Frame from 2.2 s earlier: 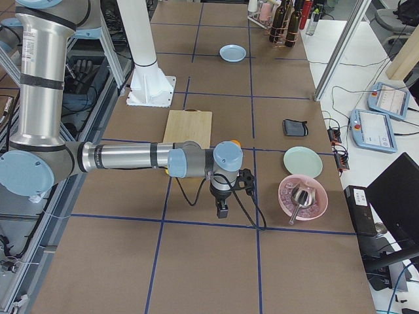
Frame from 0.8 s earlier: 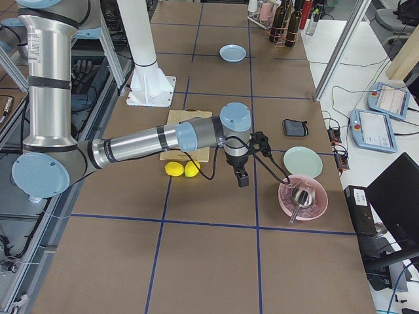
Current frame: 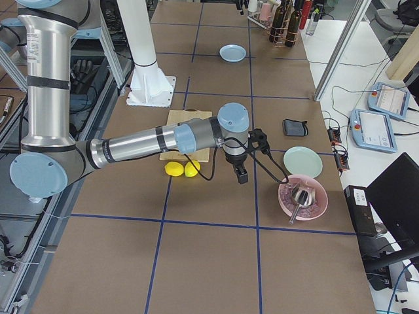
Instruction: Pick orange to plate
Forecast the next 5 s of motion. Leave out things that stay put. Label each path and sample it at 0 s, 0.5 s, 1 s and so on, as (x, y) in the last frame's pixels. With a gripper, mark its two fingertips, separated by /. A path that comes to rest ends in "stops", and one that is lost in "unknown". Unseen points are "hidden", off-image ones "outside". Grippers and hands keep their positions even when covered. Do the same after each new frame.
light blue plate: (232, 53) (232, 53) (232, 53) (234, 54) (237, 56) (243, 62) (243, 80) (238, 92) (236, 94) stops
robot's left gripper: (246, 10)/(242, 15) (237, 32)/(237, 36) (235, 43)/(235, 46) (234, 47)/(234, 49) (234, 48)/(234, 48) (243, 53)/(243, 53) (242, 73)/(242, 73) (235, 83)/(235, 83) (235, 80)/(236, 83) (244, 50)/(242, 57) (250, 10)/(247, 17)
robot's right gripper: (233, 161)/(241, 180) (233, 160)/(241, 180) (232, 161)/(240, 181) (232, 160)/(240, 180) (232, 160)/(240, 180) (232, 159)/(240, 179) (232, 159)/(239, 179) (232, 159)/(239, 179) (232, 158)/(240, 178) (235, 151)/(244, 170) (240, 139)/(251, 156)

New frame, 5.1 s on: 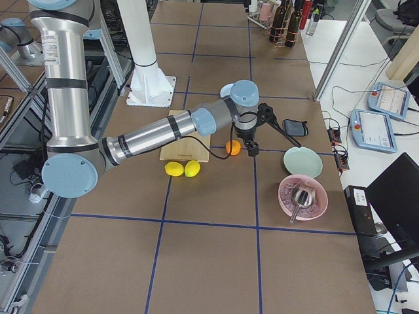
orange: (233, 147) (233, 147) (233, 147) (233, 147) (233, 147) (233, 147) (234, 143) (238, 111) (238, 103) (238, 97) (238, 93)
robot's left gripper: (249, 7)/(247, 14) outside outside stops
robot's right gripper: (240, 137)/(251, 154) (242, 124)/(251, 140) (239, 122)/(247, 137) (237, 133)/(243, 147) (233, 137)/(239, 150) (230, 141)/(236, 154) (231, 140)/(236, 149) (236, 109)/(239, 118) (238, 88)/(240, 96) stops

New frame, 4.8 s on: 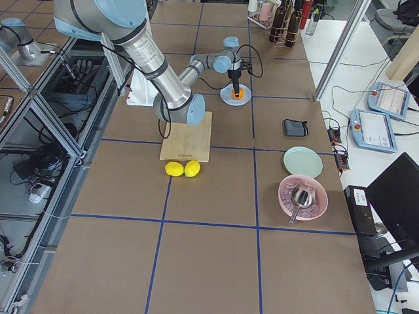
robot's right gripper: (236, 90)/(237, 97) (238, 84)/(239, 93) (249, 81)/(253, 92) (262, 101)/(271, 114) (262, 131)/(275, 146) (244, 173)/(253, 193) (223, 196)/(226, 219) (220, 199)/(223, 222) (216, 203)/(217, 226) stops

